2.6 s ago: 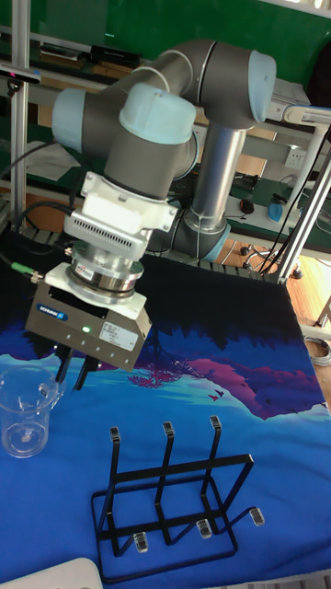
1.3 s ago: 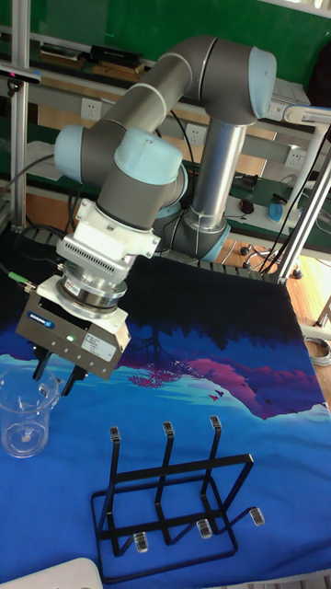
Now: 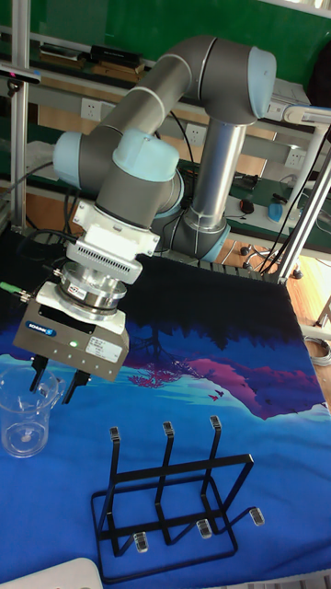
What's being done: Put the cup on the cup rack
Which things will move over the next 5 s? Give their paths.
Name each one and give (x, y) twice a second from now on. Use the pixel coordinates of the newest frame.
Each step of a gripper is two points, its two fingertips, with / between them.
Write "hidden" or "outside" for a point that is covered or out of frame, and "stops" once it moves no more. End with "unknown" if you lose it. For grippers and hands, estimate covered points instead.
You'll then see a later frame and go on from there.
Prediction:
black two-finger gripper: (33, 392)/(65, 404) (36, 377)/(67, 390) (38, 366)/(68, 379) (39, 370)/(68, 384) (41, 375)/(67, 389) (37, 379)/(62, 394) (36, 383)/(61, 397) (36, 386)/(62, 400) (37, 388)/(63, 402) (40, 389)/(66, 403) (45, 384)/(71, 397)

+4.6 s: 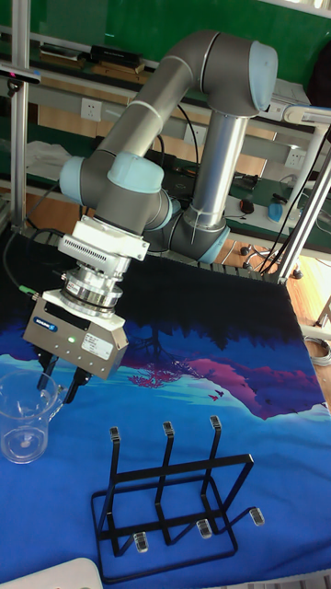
black two-finger gripper: (40, 390)/(67, 403) (47, 382)/(73, 395) (53, 374)/(78, 388) (56, 371)/(81, 385) (57, 372)/(82, 386) (57, 373)/(83, 386) (58, 372)/(84, 385) (59, 367)/(84, 380) (56, 368)/(84, 380) (49, 377)/(83, 389) (42, 386)/(81, 398)

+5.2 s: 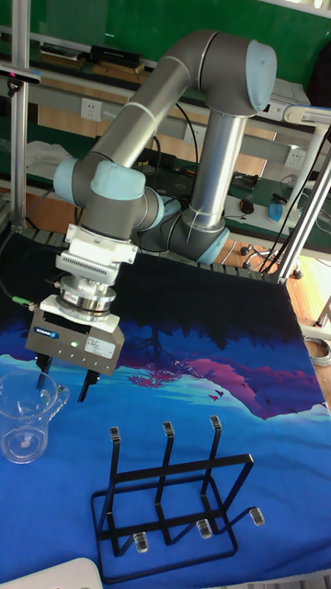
black two-finger gripper: (39, 389)/(81, 402) (41, 390)/(77, 403) (43, 390)/(74, 405) (44, 390)/(70, 406) (44, 391)/(69, 407) (43, 391)/(67, 408) (43, 392)/(65, 409) (44, 393)/(63, 409) (45, 394)/(60, 409) (44, 395)/(59, 410) (43, 396)/(57, 411)

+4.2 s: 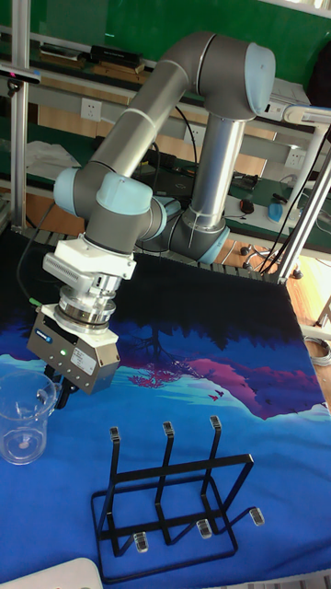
clear glass mug: (25, 415) (25, 415) (25, 415) (25, 414) (25, 414) (25, 414) (27, 413) (29, 413) (31, 412) (36, 406) (52, 400)
black two-finger gripper: (45, 395)/(59, 409) (44, 396)/(58, 410) (42, 396)/(57, 411) (42, 396)/(56, 410) (41, 395)/(55, 409) (41, 395)/(55, 409) (43, 394)/(57, 407) (46, 393)/(59, 405) (48, 391)/(62, 402) (51, 384)/(64, 393) (63, 376)/(77, 383)

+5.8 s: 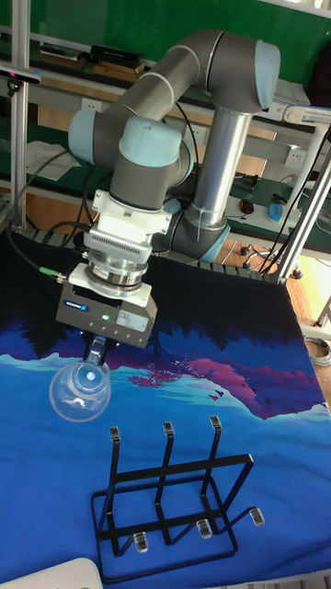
clear glass mug: (81, 388) (107, 387) (133, 385) (145, 386) (146, 391) (147, 397) (148, 402) (149, 408) (150, 413) (151, 420) (152, 426)
black two-finger gripper: (85, 362)/(101, 366) (104, 361)/(119, 363) (122, 361)/(138, 360) (131, 364)/(147, 362) (132, 370)/(148, 367) (133, 376)/(149, 372) (135, 382)/(151, 378) (137, 388)/(153, 383) (139, 394)/(155, 389) (141, 403)/(157, 398) (142, 412)/(158, 406)

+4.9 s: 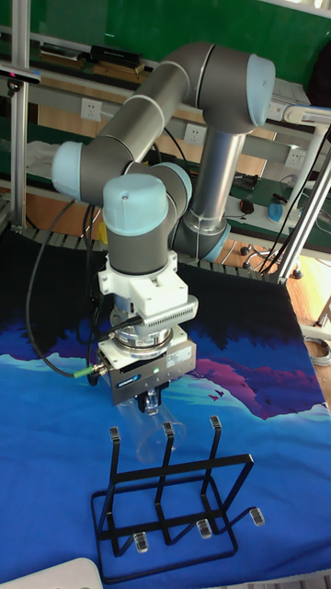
clear glass mug: (152, 425) (150, 427) (149, 423) (147, 421) (146, 420) (145, 419) (144, 418) (144, 418) stops
black two-finger gripper: (142, 412)/(158, 406) (140, 414)/(156, 407) (139, 409)/(155, 403) (137, 407)/(154, 401) (135, 405)/(152, 400) (133, 404)/(151, 398) (132, 401)/(151, 395) stops

